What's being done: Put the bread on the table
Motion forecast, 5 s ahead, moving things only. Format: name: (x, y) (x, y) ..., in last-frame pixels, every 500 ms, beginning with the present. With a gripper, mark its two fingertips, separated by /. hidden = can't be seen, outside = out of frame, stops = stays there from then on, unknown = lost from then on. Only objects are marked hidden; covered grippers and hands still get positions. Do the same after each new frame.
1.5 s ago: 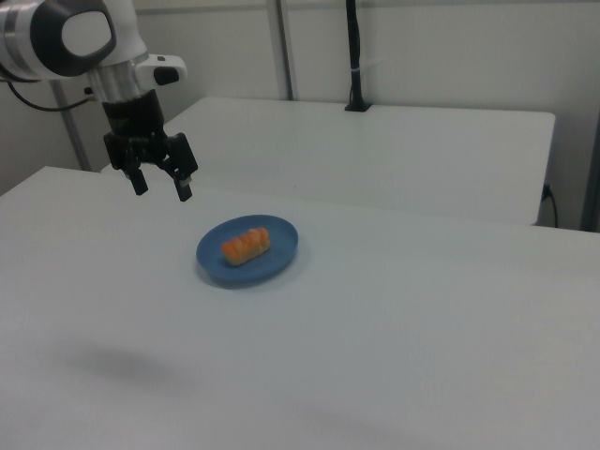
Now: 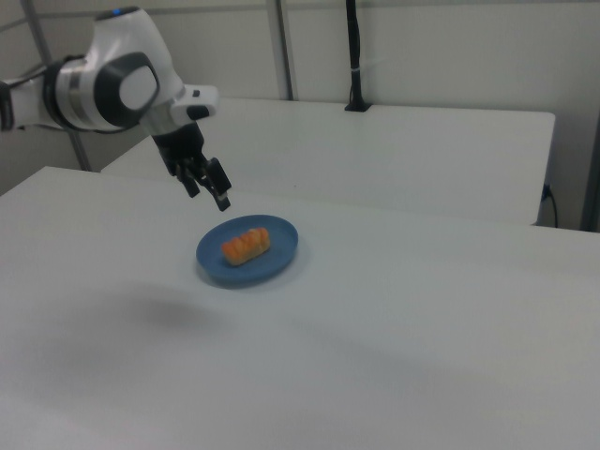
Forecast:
golden bread roll: (246, 246) (246, 246) (246, 246) (246, 246) (246, 244) (248, 238) (288, 242) (328, 246) (360, 251) (358, 256) (356, 262)
gripper: (226, 208)/(199, 196) (249, 227)/(225, 211) (257, 242)/(234, 226) (256, 247)/(233, 233) (255, 254)/(238, 244) (251, 244)/(243, 239) (274, 221)/(264, 220) (344, 224)/(332, 226) (371, 255)/(356, 257) (369, 263)/(343, 266) (372, 260)/(338, 263)

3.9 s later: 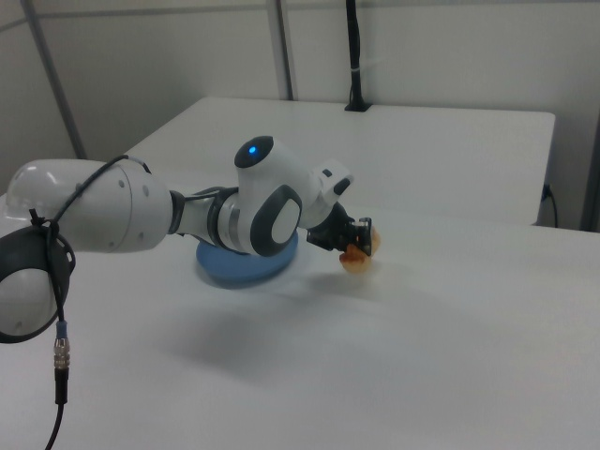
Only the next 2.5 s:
golden bread roll: (360, 249) (358, 255) (356, 261) (354, 266) stops
gripper: (370, 252)/(355, 254) (369, 263)/(347, 265) (371, 263)/(339, 266) (355, 233)/(315, 237) (255, 192)/(216, 190) (187, 196)/(148, 191)

